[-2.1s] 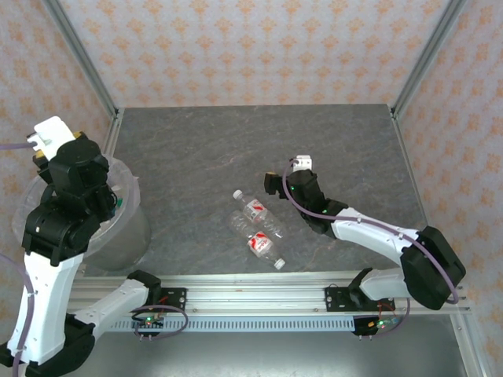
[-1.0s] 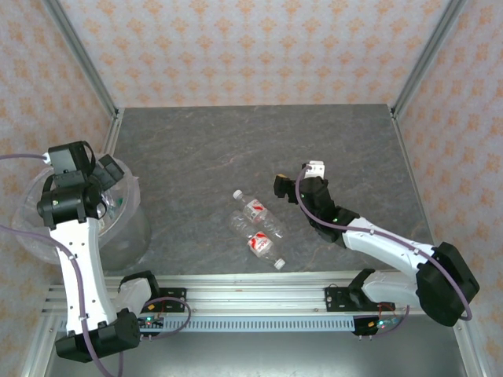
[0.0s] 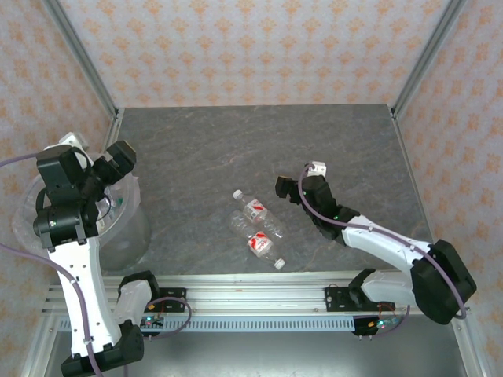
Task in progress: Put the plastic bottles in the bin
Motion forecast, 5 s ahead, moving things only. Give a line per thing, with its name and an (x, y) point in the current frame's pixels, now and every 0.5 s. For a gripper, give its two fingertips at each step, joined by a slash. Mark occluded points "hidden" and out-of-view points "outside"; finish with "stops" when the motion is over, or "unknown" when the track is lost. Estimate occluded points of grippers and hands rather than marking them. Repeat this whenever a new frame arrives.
clear bottle with red-white label: (260, 214) (260, 214) (260, 214) (260, 214) (271, 206) (279, 200) (277, 201) (278, 192) (276, 181) (265, 171) (254, 161)
robot's left gripper: (97, 168)/(124, 149) (110, 160)/(135, 143) (134, 156)/(157, 143) (141, 156)/(164, 143) (139, 156)/(163, 143) (141, 157)/(165, 144) (142, 158)/(165, 145) (145, 159)/(169, 146) (165, 156)/(188, 145) (190, 154)/(215, 147) (218, 153)/(245, 151)
robot's right gripper: (283, 178)/(310, 181) (278, 190)/(304, 190) (269, 206)/(292, 203) (256, 213)/(277, 207) (269, 209)/(291, 204) (274, 213)/(299, 206) (283, 223)/(302, 217) (283, 218)/(299, 214) (283, 209)/(297, 205) (271, 199)/(284, 196) (245, 187)/(257, 184)

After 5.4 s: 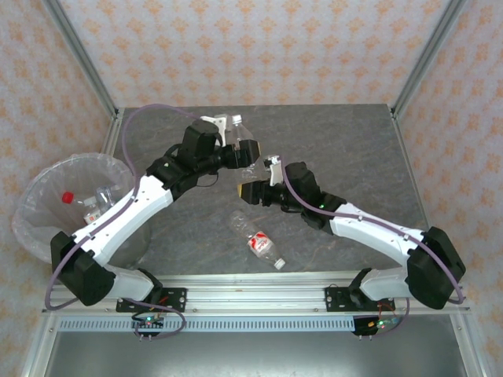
clear bottle with red-white label: (245, 152) (244, 151) (242, 150) (228, 151) (197, 152) (164, 145) (98, 143) (67, 163) (48, 182) (47, 193) (56, 199)
robot's left gripper: (231, 148)/(256, 147) (238, 147)/(255, 146) (236, 145)/(252, 144) (221, 141)/(238, 139) (184, 139)/(202, 135) (150, 131)/(171, 128) (81, 124)/(107, 118) (36, 164)/(60, 155) (19, 186)/(38, 173) (17, 193)/(37, 179) (32, 185)/(68, 167)
robot's right gripper: (240, 188)/(250, 185) (236, 186)/(246, 184) (234, 186)/(247, 183) (241, 185)/(261, 176) (263, 176)/(290, 174) (280, 171)/(307, 176) (284, 170)/(309, 177) (280, 174)/(305, 181) stops

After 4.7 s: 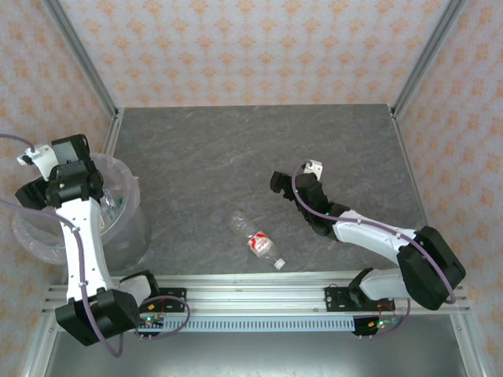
clear bottle with red-white label: (50, 196) (60, 201) (65, 204) (65, 204) (65, 204) (65, 204) (65, 204) (65, 204) hidden hidden hidden
clear bottle with red-white label: (257, 240) (257, 240) (257, 240) (257, 240) (257, 240) (257, 240) (262, 240) (251, 215) hidden hidden hidden
robot's left gripper: (23, 197)/(49, 183) (46, 174)/(83, 158) (119, 152)/(157, 143) (198, 178)/(231, 173) (211, 218)/(240, 208) (235, 235)/(262, 223) (247, 235)/(265, 226) (239, 201)/(254, 196) (124, 140)/(143, 130) (52, 146)/(75, 135) (53, 183)/(75, 171)
robot's right gripper: (278, 174)/(304, 180) (280, 175)/(306, 182) (286, 178)/(312, 184) (298, 186)/(324, 193) (302, 194)/(328, 201) (306, 198)/(330, 206) (308, 198)/(331, 207) (304, 200)/(329, 207) (299, 190)/(324, 197) stops

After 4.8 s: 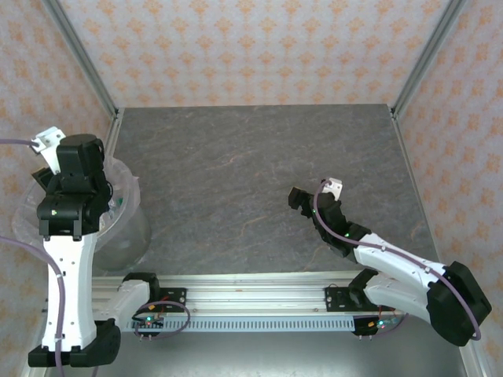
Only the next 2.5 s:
clear bottle with red-white label: hidden (65, 204) (65, 204) (64, 203) (60, 205) (53, 207)
bin with clear plastic liner: (81, 212) (81, 212) (81, 212) (81, 212) (75, 213) (68, 215)
robot's left gripper: (44, 170)/(67, 158) (59, 194)/(93, 176) (94, 158)/(128, 141) (164, 147)/(198, 143) (133, 186)/(164, 179) (152, 185)/(180, 184)
robot's right gripper: (297, 189)/(323, 196) (295, 190)/(321, 196) (295, 189)/(321, 196) (306, 177)/(334, 182) (346, 174)/(375, 184) (354, 183)/(381, 193)

